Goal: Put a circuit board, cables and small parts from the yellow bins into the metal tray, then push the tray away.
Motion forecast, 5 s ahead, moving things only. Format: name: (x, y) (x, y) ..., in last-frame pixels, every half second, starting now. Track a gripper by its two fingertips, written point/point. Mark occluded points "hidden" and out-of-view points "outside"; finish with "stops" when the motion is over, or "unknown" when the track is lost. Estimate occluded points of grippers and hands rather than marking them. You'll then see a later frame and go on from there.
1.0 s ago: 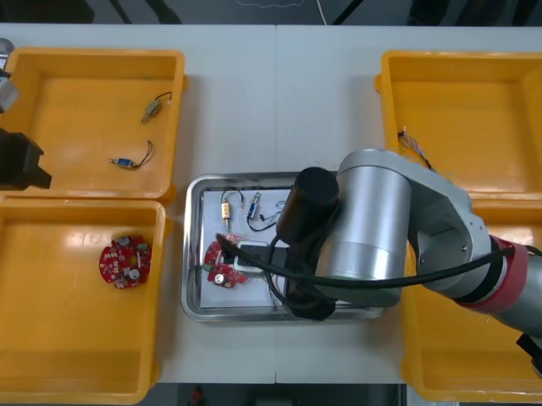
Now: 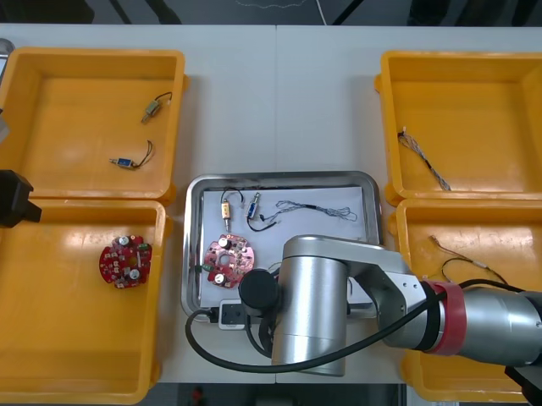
metal tray: (283, 246) (282, 243) (280, 230) (277, 203) (275, 173) (278, 140) (281, 115) (281, 103) (281, 92) stops
round red circuit board: (228, 261) (228, 257) (226, 245) (224, 220) (223, 189) (227, 153) (232, 127) (233, 115) (234, 105) stops
small yellow solenoid: (228, 207) (228, 204) (227, 193) (224, 170) (224, 144) (229, 110) (235, 87) (236, 75) (236, 65) stops
small blue solenoid: (255, 212) (255, 209) (253, 198) (249, 175) (249, 148) (254, 115) (259, 92) (260, 80) (260, 70) stops
grey bundled cable: (311, 210) (311, 208) (309, 197) (304, 173) (302, 146) (306, 116) (309, 94) (309, 83) (308, 74) (307, 69) (307, 69)
multicoloured wire harness: (307, 273) (307, 271) (305, 258) (301, 229) (299, 198) (299, 165) (301, 141) (302, 129) (302, 118) (301, 114) (301, 114)
robot's right gripper: (284, 336)/(284, 306) (280, 321)/(280, 309) (277, 306)/(277, 295) (275, 273)/(274, 265) (272, 238)/(272, 231) (272, 197)/(272, 190) (274, 170)/(275, 164) (271, 157)/(271, 151) (273, 148)/(273, 142) (271, 152)/(273, 127) (266, 160)/(271, 134)

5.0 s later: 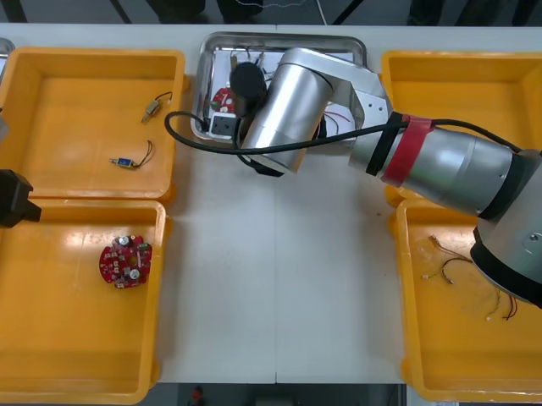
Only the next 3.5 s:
robot's right gripper: (266, 160)/(271, 134) (288, 189)/(297, 161) (308, 190)/(331, 166) (395, 218)/(425, 210) (482, 233)/(516, 237) (522, 244)/outside outside (537, 247)/outside

